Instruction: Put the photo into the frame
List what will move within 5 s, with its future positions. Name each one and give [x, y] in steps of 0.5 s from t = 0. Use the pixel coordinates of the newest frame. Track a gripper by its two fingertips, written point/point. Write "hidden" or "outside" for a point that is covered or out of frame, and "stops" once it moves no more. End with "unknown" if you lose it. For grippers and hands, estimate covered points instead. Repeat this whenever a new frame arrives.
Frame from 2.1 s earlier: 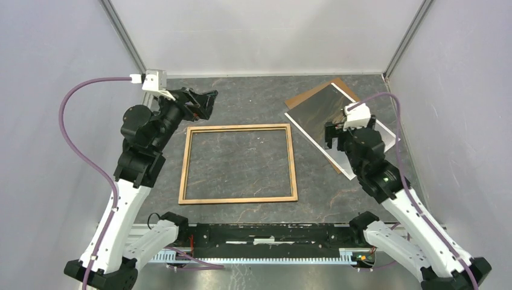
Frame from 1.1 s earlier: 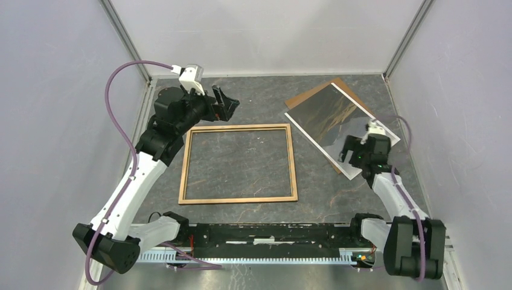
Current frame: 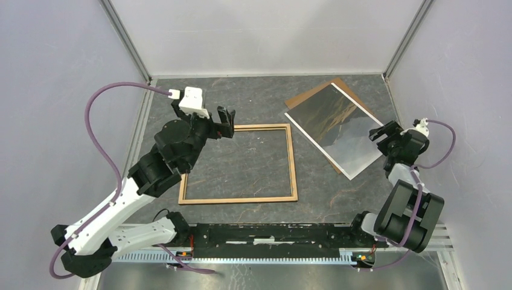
clear glazing sheet: [341, 128] [341, 128] [341, 128] [341, 128] [341, 128] [341, 128] [341, 128] [324, 130] [290, 137] stops
robot's left gripper: [207, 106]/[234, 109] [231, 110]/[256, 117] [267, 113]/[284, 109] [272, 113]/[286, 104] [276, 114]/[289, 103] [283, 113]/[291, 100] [288, 108]/[288, 107] [274, 105]/[274, 105] [225, 131]/[225, 131] stops
robot's right gripper: [372, 131]/[384, 143] [359, 133]/[373, 143] [347, 140]/[360, 148] [347, 139]/[359, 148] [346, 139]/[359, 148] [346, 138]/[359, 147] [344, 138]/[357, 147] [335, 139]/[349, 145] [318, 141]/[332, 145] [314, 159]/[324, 165] [312, 156]/[318, 164]

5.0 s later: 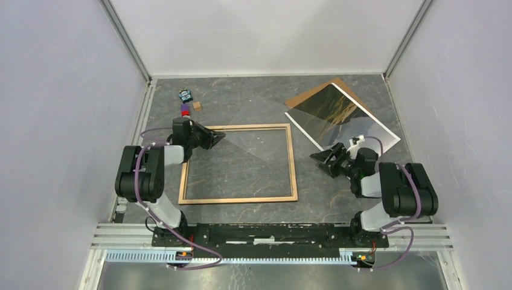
clear glazing sheet: [289, 139] [288, 138] [284, 136] [271, 135] [258, 138] [240, 129] [218, 126] [224, 141] [233, 158] [236, 160] [237, 162]
robot's left gripper: [225, 134]/[225, 134] [227, 136]/[227, 136] [221, 146]/[227, 130] [206, 129]/[217, 115] [202, 119]/[219, 109] [201, 93]/[218, 86] [190, 87]/[208, 82] [193, 91]/[212, 85] [204, 98]/[222, 92] [199, 97]/[219, 90] [199, 105]/[220, 99]
robot's right gripper: [310, 156]/[316, 163] [310, 149]/[312, 153] [312, 151]/[312, 151] [308, 151]/[308, 151] [299, 149]/[299, 149] [283, 132]/[283, 132] [254, 128]/[254, 128] [257, 145]/[257, 145] [267, 158]/[267, 158] [271, 161]/[271, 161] [272, 165]/[272, 165]

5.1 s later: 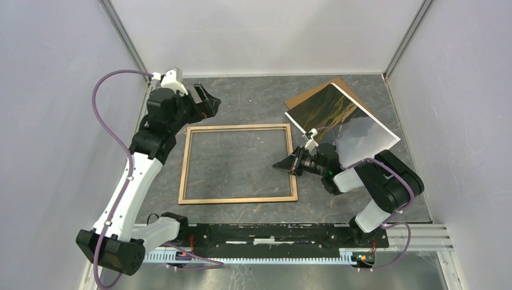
clear glazing sheet: [238, 163] [238, 163] [238, 163] [238, 163] [237, 153] [225, 133] [217, 137] [225, 152] [233, 159] [235, 161] [237, 162]
robot's left gripper: [198, 106]/[219, 100] [197, 105]/[218, 100] [197, 108]/[218, 102] [196, 109]/[217, 103] [196, 109]/[217, 104] [185, 101]/[207, 95] [176, 95]/[199, 89] [183, 101]/[205, 96] [186, 105]/[208, 99] stops
robot's right gripper: [273, 166]/[273, 166] [275, 167]/[275, 167] [276, 166]/[276, 166] [277, 165]/[277, 165] [276, 163]/[276, 163] [258, 134]/[258, 134] [243, 132]/[243, 132] [258, 157]/[258, 157] [266, 164]/[266, 164] [268, 166]/[268, 166] [272, 167]/[272, 167]

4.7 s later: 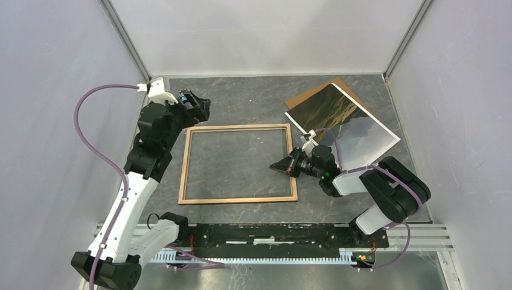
robot's left gripper: [186, 105]/[208, 99] [188, 106]/[209, 100] [189, 108]/[210, 102] [189, 108]/[210, 102] [188, 108]/[209, 102] [188, 108]/[209, 102] [189, 108]/[210, 102] [190, 108]/[211, 102] [191, 109]/[212, 103] [195, 109]/[216, 104] [223, 115]/[239, 112]
robot's right gripper: [270, 166]/[270, 166] [273, 166]/[273, 166] [274, 167]/[274, 167] [274, 167]/[274, 167] [275, 168]/[275, 168] [276, 169]/[276, 169] [277, 170]/[277, 170] [275, 169]/[277, 170] [277, 166]/[288, 166] [283, 168]/[296, 164] [301, 155]/[319, 151]

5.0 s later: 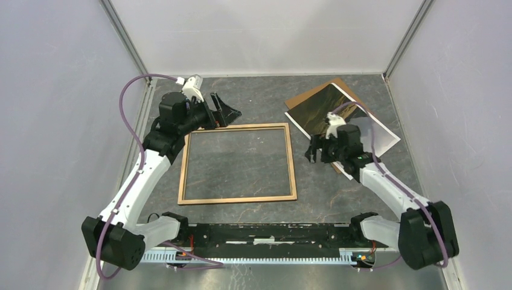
landscape photo with white back: [342, 129] [342, 129] [342, 129] [341, 127] [340, 126] [339, 125] [339, 125] [339, 123] [342, 121] [347, 101] [285, 130]
robot's left gripper: [223, 115]/[240, 112] [234, 118]/[249, 117] [245, 125]/[258, 128] [246, 127]/[259, 128] [248, 129]/[260, 129] [248, 127]/[260, 127] [244, 124]/[256, 122] [240, 120]/[252, 119] [239, 120]/[252, 118] [225, 114]/[239, 111] [179, 103]/[198, 94]
robot's right gripper: [306, 154]/[324, 151] [350, 161]/[365, 171] [357, 161]/[366, 172] [354, 161]/[358, 168] [356, 157]/[358, 163] [357, 154]/[358, 161] [360, 157]/[360, 160] [358, 147]/[359, 151] [356, 149]/[356, 149] [360, 102]/[360, 102] [278, 129]/[278, 129]

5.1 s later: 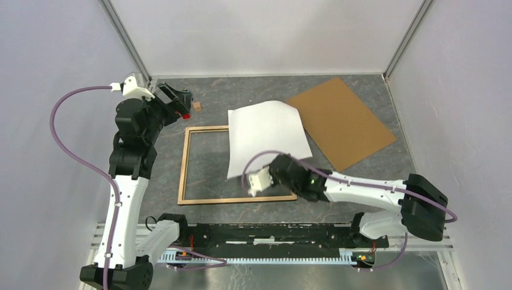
landscape photo with white back: [267, 139] [268, 151] [262, 152] [261, 153] [259, 152] [257, 151] [257, 151] [261, 150] [269, 147] [276, 144] [278, 143]
robot's left gripper: [170, 103]/[189, 93] [183, 108]/[201, 99] [192, 108]/[208, 100] [195, 108]/[211, 100] [198, 108]/[213, 101] [202, 109]/[217, 102] [203, 109]/[218, 103] [203, 109]/[219, 102] [206, 110]/[221, 103] [210, 111]/[225, 105] [211, 111]/[226, 105]
robot's right gripper: [278, 155]/[278, 155] [297, 178]/[296, 168] [280, 181]/[296, 164] [295, 174]/[314, 175] [298, 171]/[307, 178] [294, 166]/[300, 173] [294, 177]/[302, 183] [296, 180]/[298, 181] [316, 160]/[316, 160] [327, 151]/[337, 149] [317, 163]/[332, 166]

